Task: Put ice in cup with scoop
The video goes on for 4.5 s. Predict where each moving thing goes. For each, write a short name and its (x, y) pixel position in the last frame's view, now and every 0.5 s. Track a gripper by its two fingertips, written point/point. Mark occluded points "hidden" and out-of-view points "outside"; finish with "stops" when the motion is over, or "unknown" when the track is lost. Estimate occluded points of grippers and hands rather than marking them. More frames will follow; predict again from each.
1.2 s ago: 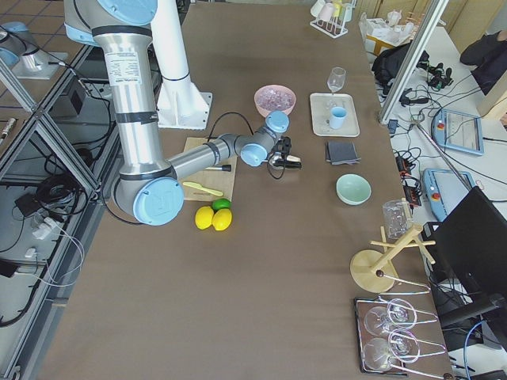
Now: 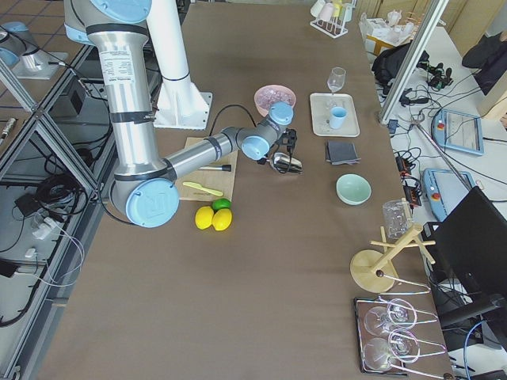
robot's right gripper: (261, 143)/(259, 161) (271, 166)/(272, 186) (271, 216)/(275, 240) (255, 268)/(258, 297) (248, 279)/(249, 310) (258, 256)/(255, 286) (266, 244)/(263, 272) stops

